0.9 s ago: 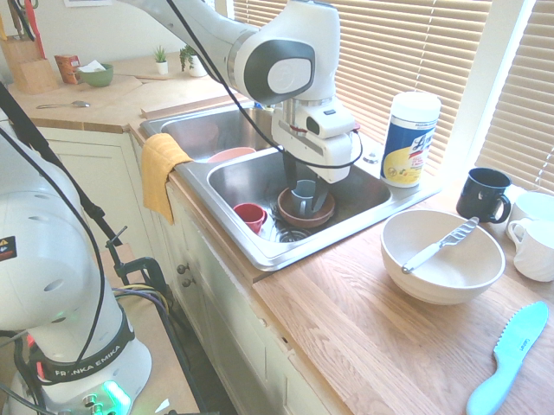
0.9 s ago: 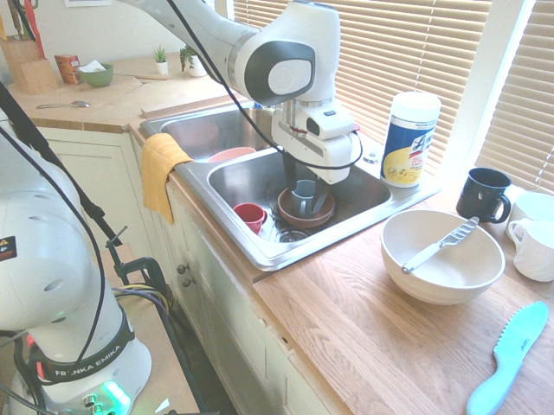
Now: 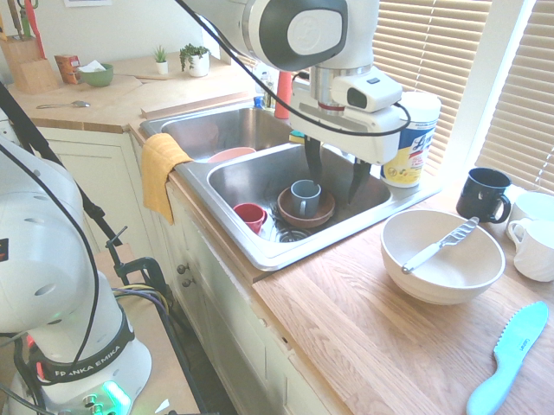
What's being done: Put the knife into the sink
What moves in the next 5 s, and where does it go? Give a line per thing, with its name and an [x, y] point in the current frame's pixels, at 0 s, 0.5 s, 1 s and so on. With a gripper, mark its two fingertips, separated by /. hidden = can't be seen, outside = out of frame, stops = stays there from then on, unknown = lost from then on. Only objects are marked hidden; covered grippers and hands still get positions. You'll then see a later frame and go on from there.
silver table knife with pale handle: [441, 245] [441, 245] [441, 245] [441, 245] [441, 244] [444, 241] [415, 205] [384, 167] [334, 167] [317, 193] [316, 218]
gripper: [359, 201]/[325, 183] [416, 234]/[369, 213] [457, 269]/[408, 244] [459, 271]/[410, 246] [444, 272]/[413, 256] [434, 266]/[420, 259] [431, 241]/[427, 239] [379, 170]/[376, 168] [311, 176]/[309, 175] [299, 209]/[297, 207] [302, 230]/[300, 228]

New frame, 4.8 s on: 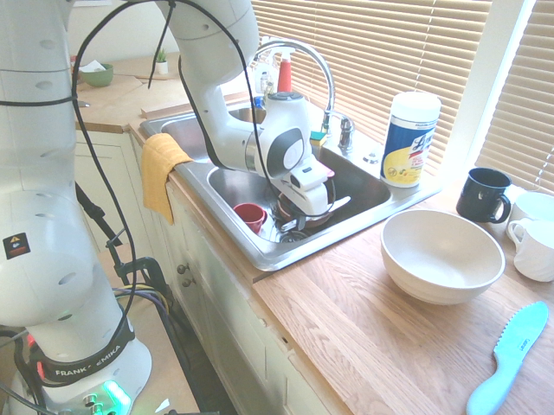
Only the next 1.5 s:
silver table knife with pale handle: [317, 214] [314, 226] hidden hidden
gripper: [300, 221]/[299, 220] [307, 236]/[305, 234] [306, 239]/[304, 237] [312, 234]/[307, 229]

